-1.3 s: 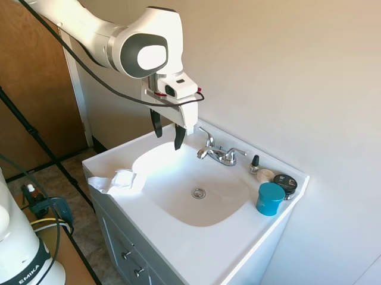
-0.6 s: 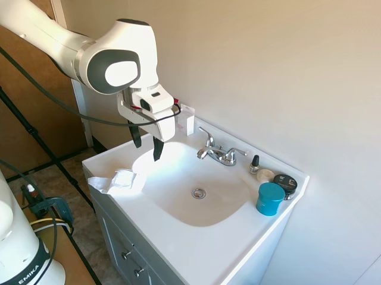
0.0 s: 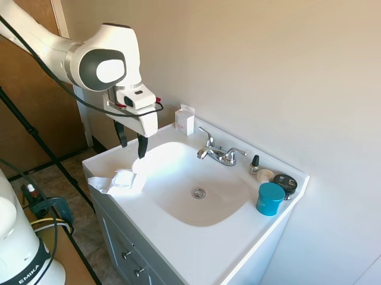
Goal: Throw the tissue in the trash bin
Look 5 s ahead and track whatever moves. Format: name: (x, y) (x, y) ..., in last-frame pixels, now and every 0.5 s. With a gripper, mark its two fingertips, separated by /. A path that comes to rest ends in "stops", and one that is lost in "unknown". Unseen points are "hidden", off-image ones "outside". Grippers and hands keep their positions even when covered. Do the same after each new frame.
crumpled white tissue: (118, 183) (118, 183) (117, 184) (116, 184) (118, 181) (117, 171) (105, 141) (106, 124) (114, 131) (121, 140) hidden
robot gripper: (124, 147)/(141, 159) (118, 165)/(135, 176) (115, 177)/(131, 188) (117, 180)/(129, 190) (122, 179)/(129, 184) (122, 170)/(126, 173) (107, 142)/(112, 145) (108, 126)/(112, 128) (116, 132)/(120, 135) (123, 141)/(126, 143) (121, 143)/(128, 146)

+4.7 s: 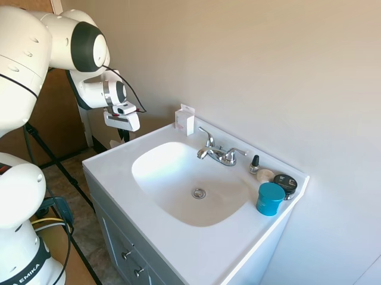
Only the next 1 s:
robot gripper: (125, 143)/(128, 145) (119, 143)/(127, 147) (116, 138)/(127, 142)

